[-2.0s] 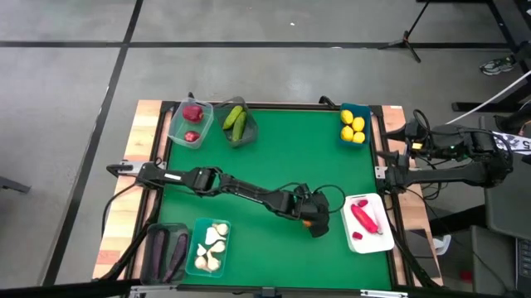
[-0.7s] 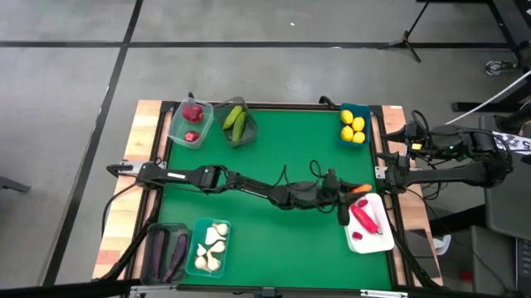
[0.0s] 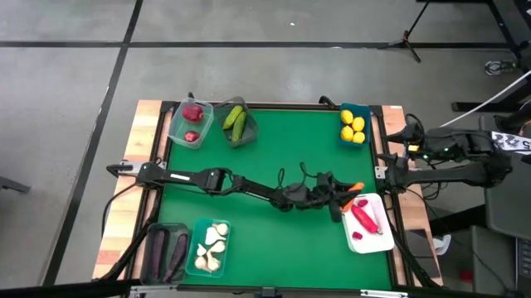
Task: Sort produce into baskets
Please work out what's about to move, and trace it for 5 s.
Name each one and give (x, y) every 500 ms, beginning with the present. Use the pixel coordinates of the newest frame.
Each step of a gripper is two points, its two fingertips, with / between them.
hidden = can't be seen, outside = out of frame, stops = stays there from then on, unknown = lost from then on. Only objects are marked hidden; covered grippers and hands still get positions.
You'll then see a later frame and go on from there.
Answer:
orange carrot: (352, 196) (347, 190) (345, 188) (345, 187) (345, 186) (345, 185) (346, 186) (351, 184) (369, 193) (379, 196) (373, 203)
robot's left gripper: (360, 187)/(361, 192) (343, 174)/(343, 180) (349, 175)/(350, 181) (349, 175)/(350, 181) (349, 175)/(350, 181) (349, 174)/(350, 180) (353, 181)/(354, 190) (358, 178)/(359, 195) (359, 174)/(360, 191) (357, 194)/(353, 209) (322, 184)/(320, 204)
robot's right gripper: (376, 155)/(382, 140) (372, 165)/(367, 145) (357, 176)/(350, 155) (344, 181)/(337, 161) (343, 179)/(337, 165) (342, 175)/(340, 172) (343, 176)/(342, 174) (351, 173)/(350, 171) (362, 178)/(361, 177) (379, 178)/(377, 177) (363, 186)/(362, 185)

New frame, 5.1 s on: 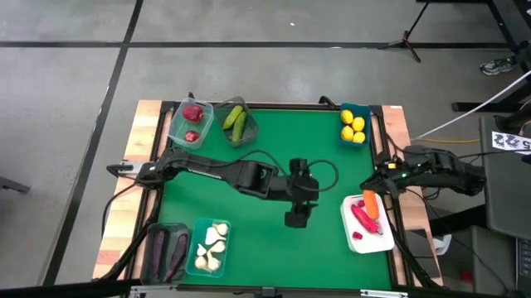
orange carrot: (371, 205) (371, 208) (366, 209) (367, 215) (366, 226) (362, 226) (358, 226) stops
robot's left gripper: (318, 183)/(317, 204) (307, 182)/(308, 202) (302, 182)/(303, 201) (300, 179)/(300, 199) (299, 179)/(299, 198) (298, 179)/(299, 198) (304, 188)/(307, 206) (299, 188)/(302, 204) (297, 193)/(298, 208) (297, 196)/(298, 207) (296, 198)/(297, 207)
robot's right gripper: (362, 188)/(361, 187) (360, 193)/(360, 192) (352, 195)/(352, 194) (351, 205)/(351, 203) (354, 218)/(354, 215) (356, 223)/(356, 213) stops

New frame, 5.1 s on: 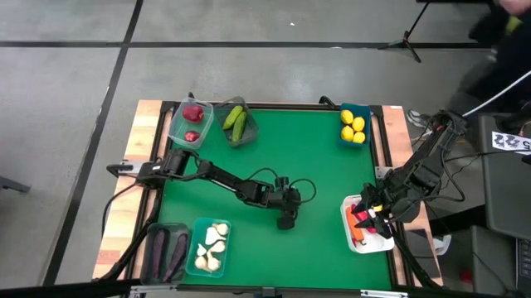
small green vegetable stem: hidden (311, 199) (329, 198) (335, 202) (335, 203) (335, 202) (335, 202) (335, 202) hidden hidden (356, 220)
robot's left gripper: (296, 199)/(297, 206) (301, 200)/(301, 202) (328, 197)/(329, 201) (337, 202)/(337, 207) (335, 202)/(335, 207) (335, 201)/(335, 206) (335, 201)/(335, 206) (320, 198)/(318, 213) (316, 193)/(316, 209) (320, 195)/(321, 210) (305, 168)/(306, 188)
robot's right gripper: (356, 227)/(353, 215) (350, 220)/(348, 207) (343, 213)/(340, 197) (342, 210)/(340, 195) (342, 208)/(341, 200) (342, 206)/(341, 203) (341, 202)/(341, 202) (344, 204)/(344, 204) (365, 211)/(365, 211) (371, 217)/(372, 210) (365, 203)/(362, 192)

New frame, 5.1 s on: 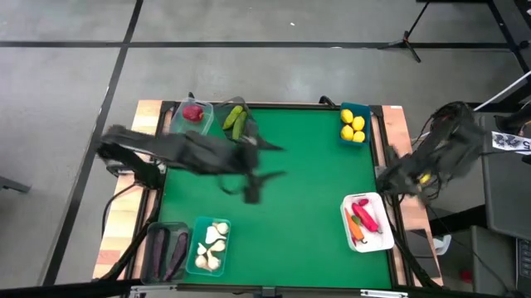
robot's left gripper: (290, 155)/(291, 176) (224, 131)/(224, 153) (224, 151)/(223, 168) (222, 172)/(218, 186) (194, 155)/(188, 170) (195, 160)/(189, 173) (199, 163)/(193, 176) (204, 169)/(200, 183) (204, 173)/(199, 187) (196, 189)/(185, 203) (193, 194)/(182, 208)
robot's right gripper: (376, 198)/(371, 187) (411, 166)/(401, 155) (412, 187)/(400, 179) (389, 214)/(378, 205) (401, 204)/(390, 195) (389, 205)/(379, 196) (381, 225)/(370, 216) (368, 229)/(358, 220) (368, 231)/(359, 223) (355, 219)/(348, 210) (342, 199)/(337, 189)

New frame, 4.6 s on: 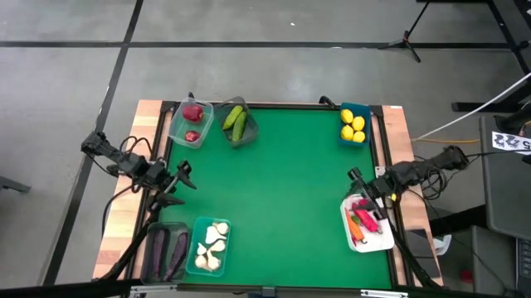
robot's right gripper: (350, 212)/(343, 203) (342, 199)/(337, 190) (341, 198)/(335, 190) (337, 188)/(333, 179) stops

